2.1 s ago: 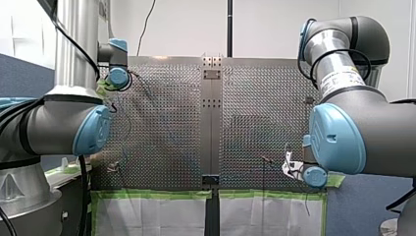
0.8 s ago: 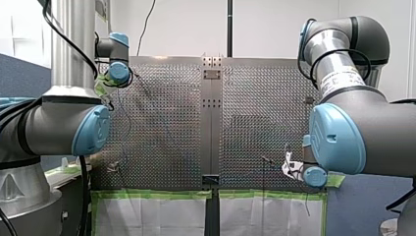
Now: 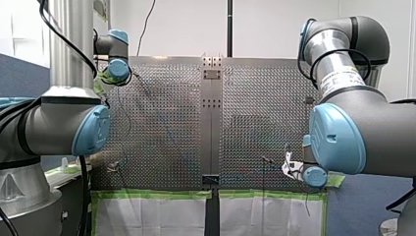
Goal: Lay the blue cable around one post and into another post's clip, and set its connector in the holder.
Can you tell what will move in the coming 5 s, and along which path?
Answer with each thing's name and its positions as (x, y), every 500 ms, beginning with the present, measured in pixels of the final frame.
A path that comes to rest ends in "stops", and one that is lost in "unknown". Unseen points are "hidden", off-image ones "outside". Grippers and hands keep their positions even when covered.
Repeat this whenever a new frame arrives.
robot's left gripper: (120, 79) (121, 77) (119, 70) (118, 57) (125, 58) (126, 48) (132, 37) (133, 44) (134, 51) (135, 51) (129, 56)

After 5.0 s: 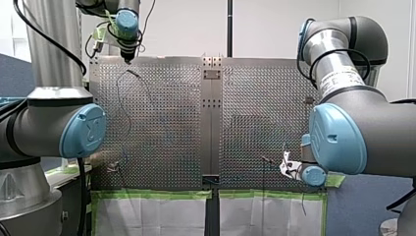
robot's left gripper: (129, 56) (127, 58) (127, 58) (128, 58) (128, 57) (136, 57) (150, 82) (160, 92) (178, 105) (201, 114) (227, 113)

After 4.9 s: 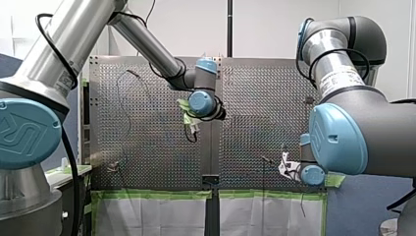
robot's left gripper: (222, 113) (244, 119) (266, 133) (278, 141) (259, 165) (247, 181) (244, 203) (240, 223) (246, 201) (248, 185) (249, 184)

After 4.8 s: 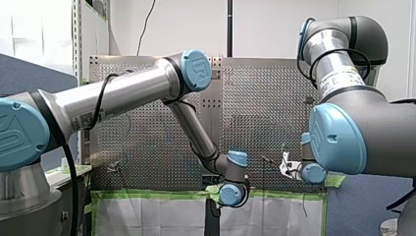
robot's left gripper: (247, 185) (249, 178) (248, 184) (246, 178) (245, 176) (248, 174) (251, 168) (248, 167) (249, 167) stops
robot's right gripper: (302, 171) (301, 170) (300, 170) (299, 171) (300, 170) (301, 169) (310, 167) (317, 167) (325, 168) (332, 169) (337, 168)

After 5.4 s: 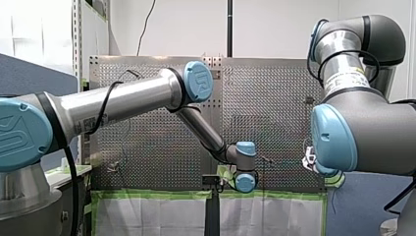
blue cable: (183, 147) (183, 147) (183, 147) (184, 146) (185, 146) (186, 145) (187, 144) (187, 144) (189, 141) (190, 139) (191, 137)
robot's left gripper: (248, 166) (246, 161) (241, 164) (240, 157) (238, 162) (244, 162) (245, 163) (241, 170) (248, 169) (250, 167) (247, 159)
robot's right gripper: (331, 167) (325, 161) (325, 155) (328, 150) (329, 150) (328, 150) (327, 151) (325, 151) (324, 151) (323, 151) (323, 154)

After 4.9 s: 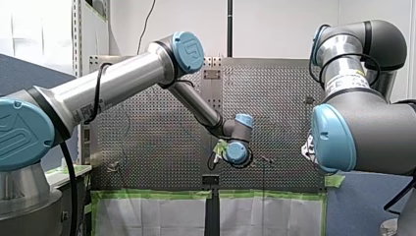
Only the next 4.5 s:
robot's left gripper: (248, 160) (244, 154) (243, 146) (246, 147) (250, 152) (253, 153) (252, 153) (252, 153) (250, 151) (243, 138)

